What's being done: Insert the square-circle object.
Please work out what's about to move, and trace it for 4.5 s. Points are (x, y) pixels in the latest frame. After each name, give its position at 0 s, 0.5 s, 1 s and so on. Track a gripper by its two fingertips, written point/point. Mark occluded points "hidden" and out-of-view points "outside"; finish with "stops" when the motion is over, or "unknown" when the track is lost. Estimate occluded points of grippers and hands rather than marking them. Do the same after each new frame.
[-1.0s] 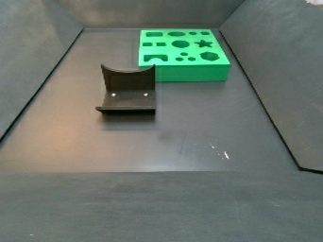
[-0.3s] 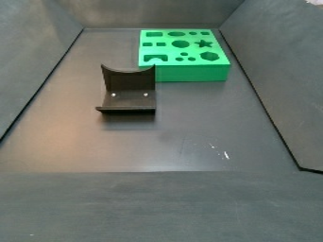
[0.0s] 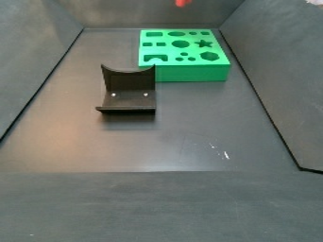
red square-circle peg: (183, 2) (196, 7) (195, 7) (199, 10) (204, 13) (204, 16) (204, 19) (204, 20) stops
robot gripper: outside outside outside outside (211, 12)/(209, 9) (211, 16)/(209, 12) (211, 21)/(209, 17) (210, 23)/(209, 20) (210, 25)/(209, 21) (211, 26)/(209, 23)

